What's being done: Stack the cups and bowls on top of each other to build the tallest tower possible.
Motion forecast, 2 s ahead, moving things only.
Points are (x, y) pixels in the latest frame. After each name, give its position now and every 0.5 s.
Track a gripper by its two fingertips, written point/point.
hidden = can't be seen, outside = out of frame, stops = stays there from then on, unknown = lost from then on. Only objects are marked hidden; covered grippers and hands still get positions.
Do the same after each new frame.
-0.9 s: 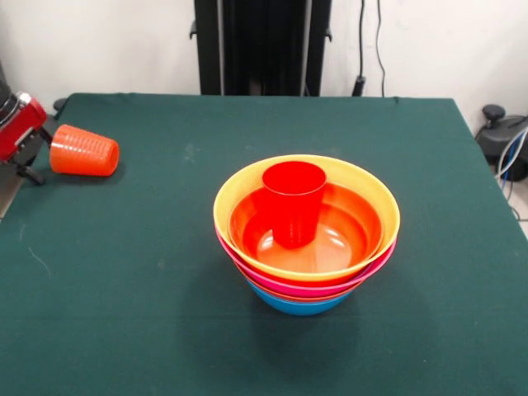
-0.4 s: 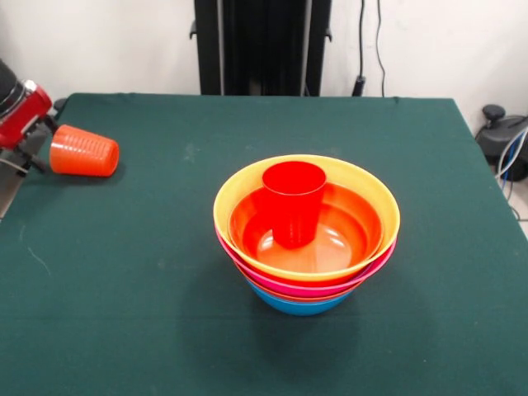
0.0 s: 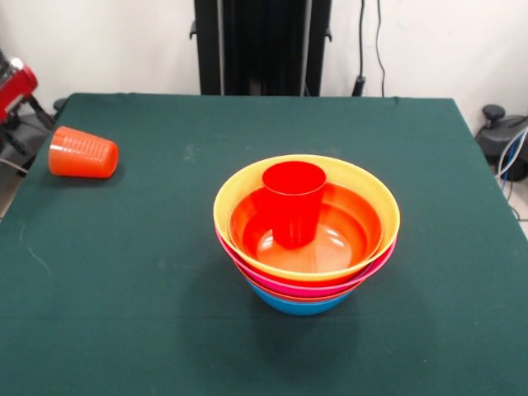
orange plastic cup: (82, 153) (78, 159) (75, 166) (73, 175) (73, 175)
robot gripper: (53, 127)/(26, 154) outside outside (65, 101)/(43, 128) (100, 101)/(85, 129)

